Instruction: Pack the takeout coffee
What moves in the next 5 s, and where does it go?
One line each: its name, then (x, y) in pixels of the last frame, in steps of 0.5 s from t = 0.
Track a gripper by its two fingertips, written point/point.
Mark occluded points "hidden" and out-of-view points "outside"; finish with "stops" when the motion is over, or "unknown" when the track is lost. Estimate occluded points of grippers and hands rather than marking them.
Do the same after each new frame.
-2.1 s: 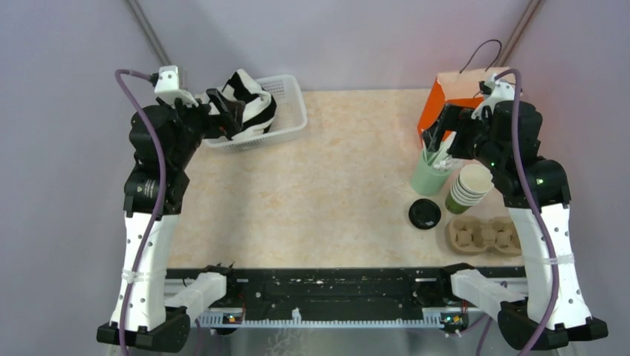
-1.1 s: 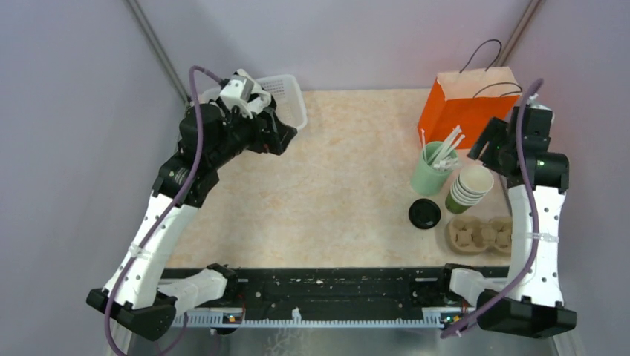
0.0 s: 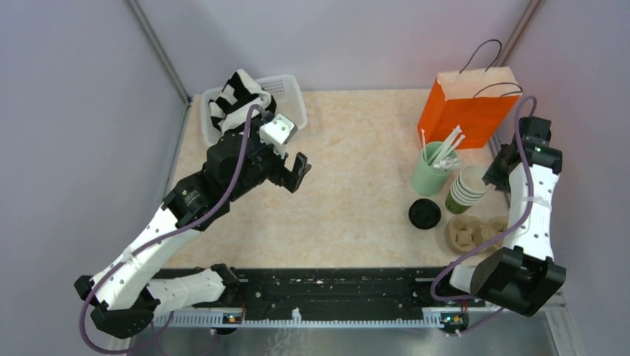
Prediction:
green paper cup: (472, 184) (473, 183) (481, 174) (492, 159) (446, 129) (359, 128) (319, 189) (296, 223) stops
stack of paper cups: (468, 191) (469, 191) (477, 194) (485, 197) stops
robot's left gripper: (283, 144)/(310, 165) (284, 144)/(311, 165) (288, 139)/(316, 160) (298, 137)/(325, 158) (298, 138)/(325, 158) (256, 128)/(291, 137) (237, 138)/(273, 141) (239, 137)/(274, 141) (246, 137)/(281, 142) (260, 139)/(294, 147) (261, 140)/(295, 148)
robot's right gripper: (489, 184)/(496, 188) (492, 187)/(492, 187) (502, 175)/(502, 175) (511, 166)/(511, 167) (510, 120)/(510, 120) (341, 161)/(342, 161) (308, 202)/(308, 202) (308, 214)/(314, 210) (389, 201)/(408, 201) (409, 211)/(416, 212) (410, 207)/(413, 208)

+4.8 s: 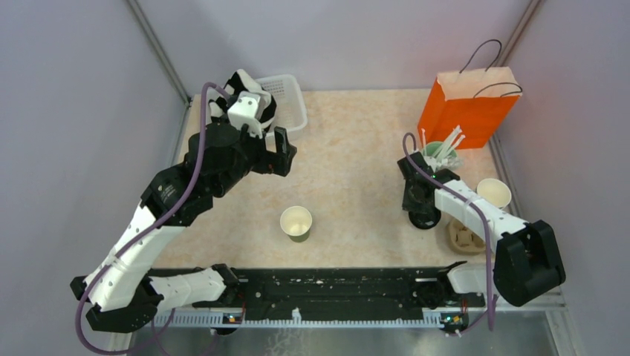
black cup lid: (424, 213) (424, 213) (424, 213) (425, 213) (399, 188) (353, 145) (334, 131) (330, 135) (329, 138) (327, 140) (324, 142)
robot's left gripper: (261, 140)/(295, 148) (262, 139)/(295, 149) (263, 139)/(296, 149) (263, 139)/(297, 149) (273, 141)/(305, 152) (303, 140)/(322, 132) (320, 151)/(328, 136) (322, 147)/(328, 131) (322, 147)/(329, 131) (322, 149)/(331, 133) (319, 150)/(329, 136)
robot's right gripper: (410, 209)/(414, 209) (411, 207)/(412, 207) (413, 208)/(413, 208) (415, 206)/(415, 206) (399, 189)/(399, 189) (350, 135)/(350, 135) (341, 123)/(341, 123) (337, 129)/(337, 129) (335, 132)/(335, 132) (332, 135)/(332, 135) (332, 137)/(332, 137)

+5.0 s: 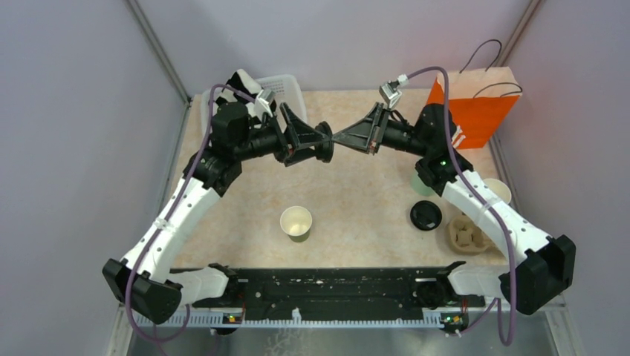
black cup lid: (324, 142) (295, 187) (294, 215) (295, 221) stops
robot's left gripper: (317, 151)/(328, 137) (282, 192)/(304, 185) (280, 220)/(305, 223) (282, 217)/(307, 223) (283, 217)/(308, 223) (283, 218)/(308, 224) (282, 218)/(307, 225) (281, 217)/(307, 224) (280, 217)/(308, 225) (271, 214)/(299, 210) (270, 234)/(287, 220)
robot's right gripper: (332, 137)/(332, 137) (359, 150)/(366, 153) (361, 162)/(369, 166) (361, 162)/(369, 166) (361, 162)/(369, 166) (361, 164)/(369, 167) (361, 164)/(369, 167) (361, 166)/(369, 169) (361, 166)/(369, 169) (327, 201)/(338, 201) (309, 218)/(320, 219)

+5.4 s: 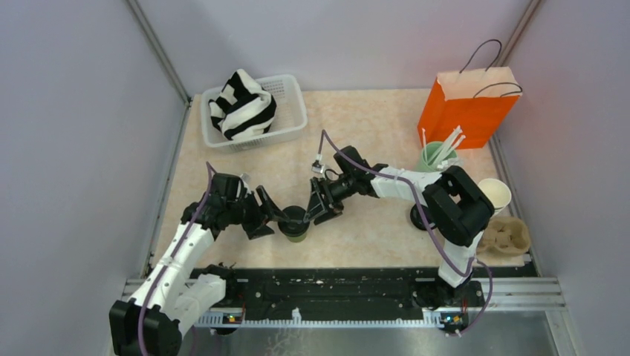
green paper cup: (294, 224) (296, 224) (302, 223) (304, 222) (304, 222) (305, 222) (305, 220) (304, 222) (304, 222) (303, 220) (308, 217)
black cup lid: (293, 220) (295, 220) (301, 219) (303, 218) (303, 218) (304, 218) (304, 216) (304, 218) (303, 218) (302, 216) (307, 213)
robot's left gripper: (274, 231)/(288, 218) (279, 233)/(290, 223) (286, 231)/(298, 218) (277, 225)/(287, 215) (279, 224)/(287, 217) (281, 224)/(289, 216) (282, 225)/(289, 219) (271, 231)/(287, 221) (285, 211)/(299, 202) (287, 224)/(295, 217) (286, 228)/(299, 216)
robot's right gripper: (304, 222)/(313, 224) (304, 220)/(312, 223) (312, 204)/(320, 209) (311, 210)/(320, 214) (309, 212)/(316, 215) (310, 213)/(316, 215) (310, 211)/(316, 214) (311, 206)/(322, 210) (315, 216)/(322, 218) (311, 210)/(314, 211) (307, 197)/(316, 199)

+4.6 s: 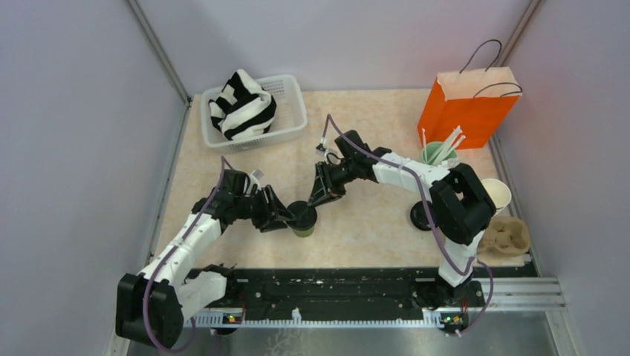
green paper cup: (302, 219) (310, 216) stops
black cup lid: (301, 215) (309, 212) (309, 212) (309, 212) (309, 212) (311, 212) stops
robot's right gripper: (309, 204)/(313, 205) (312, 197)/(323, 200) (318, 201)/(327, 206) (316, 203)/(324, 206) (317, 206)/(322, 208) (318, 205)/(323, 208) (320, 204)/(325, 207) (320, 203)/(328, 208) (331, 202)/(336, 206) (329, 208)/(333, 211) (330, 210)/(334, 212)

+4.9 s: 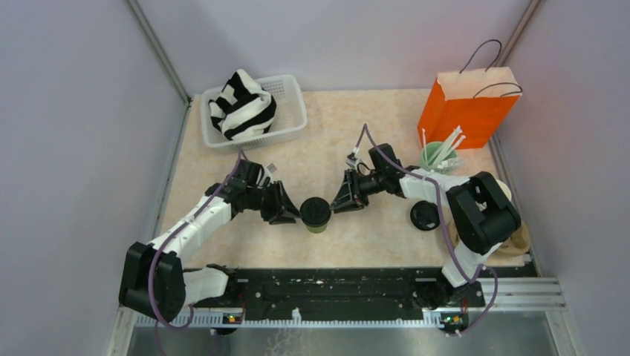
green paper cup: (315, 215) (313, 213) (314, 214) (314, 215) (314, 216) (297, 206) (276, 194) (243, 194) (220, 207) (220, 213) (225, 215)
black cup lid: (315, 210) (313, 209) (314, 210) (314, 212) (314, 213) (296, 202) (275, 188) (239, 182) (211, 194) (207, 203) (211, 208)
robot's left gripper: (296, 223)/(302, 218) (289, 218)/(299, 213) (282, 205)/(304, 197) (304, 198)/(331, 202) (303, 202)/(331, 210) (301, 205)/(328, 212) (274, 191)/(299, 193) (225, 168)/(249, 166) (221, 174)/(248, 171) (193, 227)/(214, 208) (204, 232)/(223, 210)
robot's right gripper: (330, 210)/(334, 212) (329, 206)/(334, 209) (340, 200)/(346, 203) (357, 197)/(364, 200) (359, 203)/(366, 205) stops

